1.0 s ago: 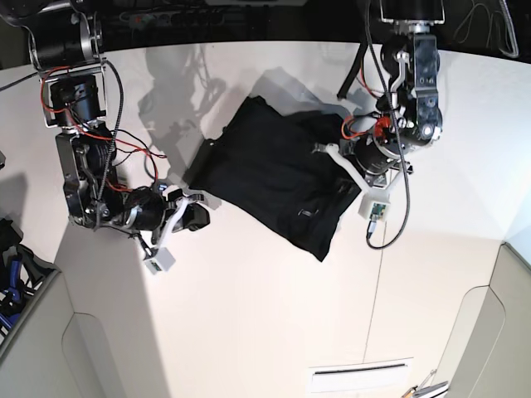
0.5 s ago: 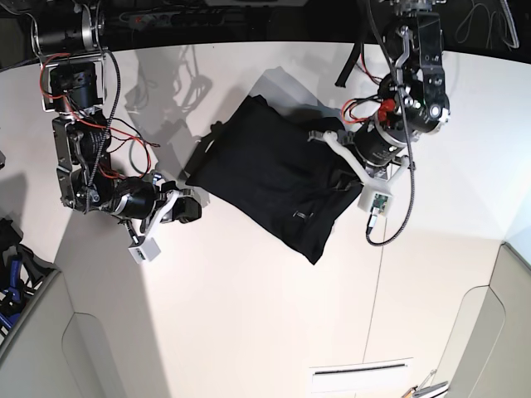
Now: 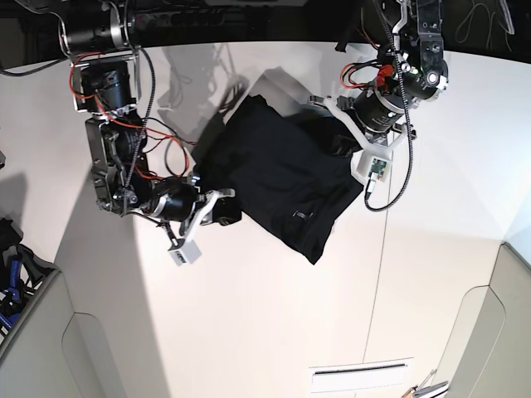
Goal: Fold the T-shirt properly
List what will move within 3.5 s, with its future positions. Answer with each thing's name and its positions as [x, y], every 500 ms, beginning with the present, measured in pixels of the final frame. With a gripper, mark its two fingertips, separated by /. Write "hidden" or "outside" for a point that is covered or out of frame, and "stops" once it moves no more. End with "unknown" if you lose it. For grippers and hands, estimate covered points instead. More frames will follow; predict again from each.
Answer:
robot's left gripper: [322, 153]/[315, 149] [319, 182]/[312, 180] [319, 204]/[313, 202] [357, 163]/[350, 160] [396, 49]/[388, 45] outside outside outside
robot's right gripper: [229, 216]/[229, 216] [237, 187]/[236, 187] [236, 166]/[236, 166] [169, 160]/[168, 160] [139, 57]/[139, 58] outside outside outside

